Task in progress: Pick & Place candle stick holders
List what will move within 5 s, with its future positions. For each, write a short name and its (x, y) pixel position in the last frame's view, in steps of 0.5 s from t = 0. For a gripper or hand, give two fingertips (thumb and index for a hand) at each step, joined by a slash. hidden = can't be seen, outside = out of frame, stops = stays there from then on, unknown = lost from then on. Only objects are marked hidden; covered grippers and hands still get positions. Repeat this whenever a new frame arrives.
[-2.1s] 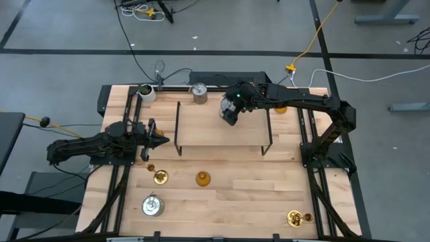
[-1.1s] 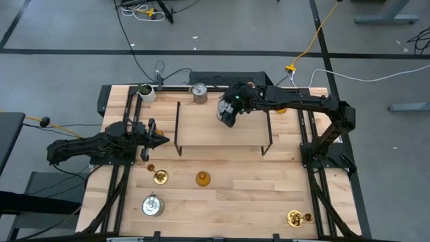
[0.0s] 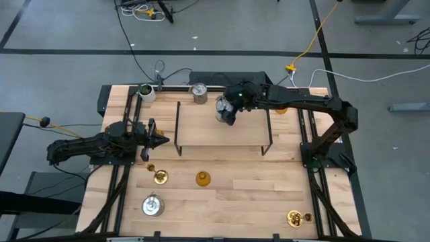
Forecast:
human hand: outside outside outside outside outside outside outside (285, 241)/(292, 236) (282, 238)/(290, 234) (279, 236)/(287, 230) (277, 233)/(286, 229)
robot's right gripper: (219, 111)/(227, 96) (225, 113)/(233, 96) (230, 118)/(236, 100) (236, 131)/(240, 111) (238, 126)/(242, 107) (241, 105)/(251, 88) (248, 87)/(259, 73) (245, 85)/(256, 73) (241, 88)/(253, 77) (242, 85)/(255, 76) (240, 90)/(252, 81)

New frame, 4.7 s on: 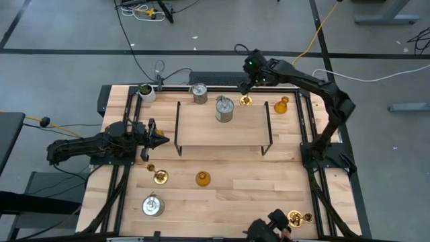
human hand: (278, 235)/(286, 229) (276, 232)/(286, 228) (276, 232)/(286, 228) (277, 234)/(286, 230) (279, 236)/(286, 231) (280, 237)/(286, 232) (280, 237)/(286, 233) (280, 237)/(286, 233) (280, 237)/(286, 233) (284, 239)/(290, 234) (289, 240)/(293, 235)
robot's right gripper: (241, 86)/(254, 77) (240, 90)/(253, 82) (244, 90)/(256, 82) (246, 89)/(255, 83) (247, 89)/(254, 84) (247, 88)/(253, 84) (247, 88)/(253, 84) (248, 88)/(252, 84) (248, 88)/(252, 84) (248, 86)/(253, 83) (251, 82)/(256, 78)

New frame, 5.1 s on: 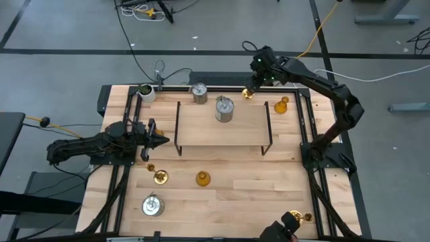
gold candlestick holder: (250, 88) (252, 83) (253, 82) (255, 85) (256, 93) (259, 104) (259, 107) stops
robot's right gripper: (252, 81)/(257, 77) (255, 74)/(260, 71) (256, 70)/(260, 65) (257, 77)/(260, 72) (257, 86)/(260, 80) (260, 95)/(262, 89) (260, 99)/(262, 93) stops

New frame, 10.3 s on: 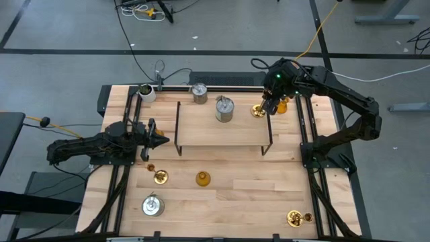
robot's right gripper: (263, 97)/(266, 92) (264, 100)/(267, 94) (264, 97)/(267, 91) (263, 97)/(266, 92) (263, 97)/(266, 91) (264, 96)/(267, 91) (263, 97)/(267, 90) (262, 98)/(267, 89) (263, 99)/(270, 87) (270, 100)/(278, 85) (278, 99)/(287, 87)

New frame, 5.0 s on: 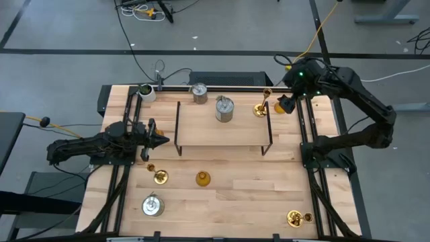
robot's right gripper: (278, 99)/(287, 87) (282, 102)/(293, 91) (284, 102)/(296, 93) (284, 101)/(296, 93) (282, 101)/(295, 95) (281, 103)/(293, 96) (283, 106)/(295, 98) (288, 110)/(299, 101) (291, 114)/(301, 104) (292, 125)/(299, 112) (295, 149)/(293, 134)

